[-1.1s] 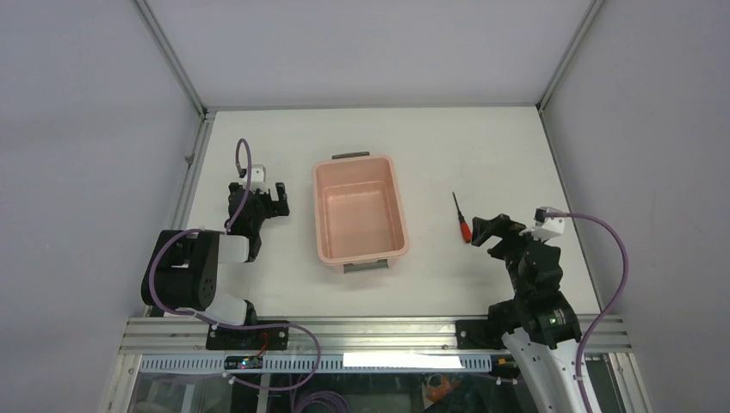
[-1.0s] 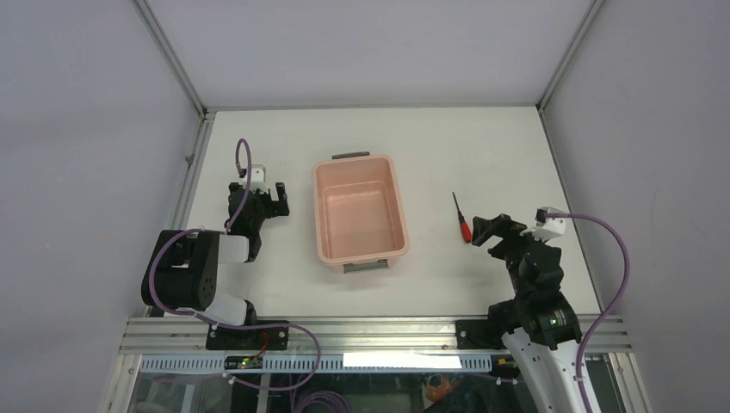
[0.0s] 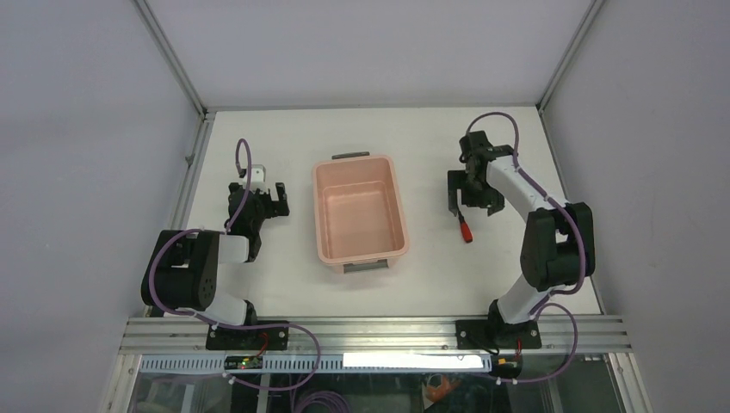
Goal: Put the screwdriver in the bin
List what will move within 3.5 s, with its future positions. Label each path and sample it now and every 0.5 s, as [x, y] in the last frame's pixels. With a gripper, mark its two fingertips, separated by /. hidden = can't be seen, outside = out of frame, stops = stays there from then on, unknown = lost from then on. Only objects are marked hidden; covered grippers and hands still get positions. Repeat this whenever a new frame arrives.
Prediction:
red-handled screwdriver: [462, 219] [466, 207] [466, 182] [393, 197] [357, 217] [363, 230] stops
robot's right gripper: [456, 213]/[487, 212] [463, 226]/[467, 226] [477, 176]/[479, 176] [391, 181]/[395, 181] [358, 233]/[362, 231] [361, 241]/[371, 238] [344, 218]/[377, 208] [397, 190]/[432, 180]

